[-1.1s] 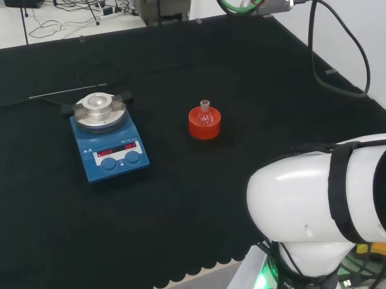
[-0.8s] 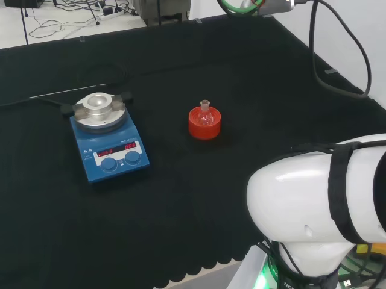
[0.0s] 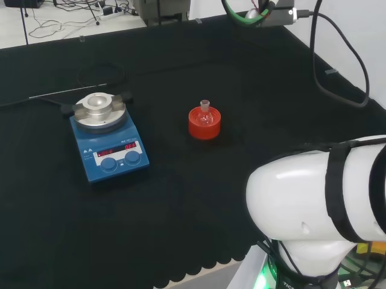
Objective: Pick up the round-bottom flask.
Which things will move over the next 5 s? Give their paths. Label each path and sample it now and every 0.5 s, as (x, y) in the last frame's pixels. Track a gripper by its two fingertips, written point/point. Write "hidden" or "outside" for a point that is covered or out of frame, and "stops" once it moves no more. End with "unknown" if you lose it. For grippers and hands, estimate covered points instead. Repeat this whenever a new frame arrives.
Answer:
robot gripper: outside outside (219, 32)/(224, 16) (226, 62)/(231, 44) (230, 73)/(235, 55) (214, 100)/(220, 80) (211, 106)/(217, 86) (207, 110)/(212, 89) (203, 113)/(208, 92) (201, 113)/(205, 92) (200, 113)/(204, 93)

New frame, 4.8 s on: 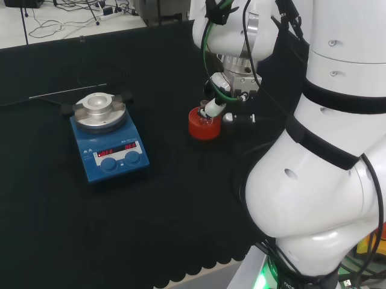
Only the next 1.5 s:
robot gripper: (200, 113)/(204, 92) (200, 113)/(204, 94) (199, 111)/(201, 103) (200, 107)/(201, 99)

